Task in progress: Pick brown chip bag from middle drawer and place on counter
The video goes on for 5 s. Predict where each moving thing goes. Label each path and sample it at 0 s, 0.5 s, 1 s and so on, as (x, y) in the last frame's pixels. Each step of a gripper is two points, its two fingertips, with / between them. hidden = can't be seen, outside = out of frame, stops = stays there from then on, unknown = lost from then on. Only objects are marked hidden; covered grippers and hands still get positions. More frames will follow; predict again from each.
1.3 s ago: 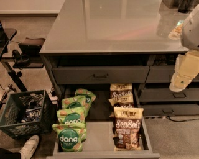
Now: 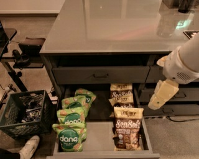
robot gripper: (153, 108)/(158, 63) (151, 108)/(155, 64) (145, 115)/(148, 73) (138, 123)/(147, 88) (132, 126)/(147, 97) (133, 125)/(149, 100) (132, 126)/(149, 102) (132, 129)/(149, 108) (131, 130)/(150, 111) (130, 130)/(150, 113) (128, 131)/(148, 116)

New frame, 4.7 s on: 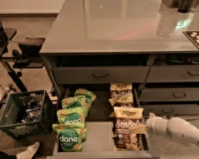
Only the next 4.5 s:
brown Late July chip bag: (128, 129) (128, 129) (128, 129) (129, 129) (130, 129) (131, 128) (128, 126) (127, 121) (127, 119) (127, 116)
robot gripper: (129, 130)/(150, 114) (127, 130)/(147, 116) (125, 127)/(143, 115) (128, 125)/(140, 116) (130, 123)/(137, 118) (132, 120)/(135, 118) (132, 117)/(134, 115) (132, 114)/(133, 111) (132, 112)/(134, 109) (131, 110)/(133, 107)

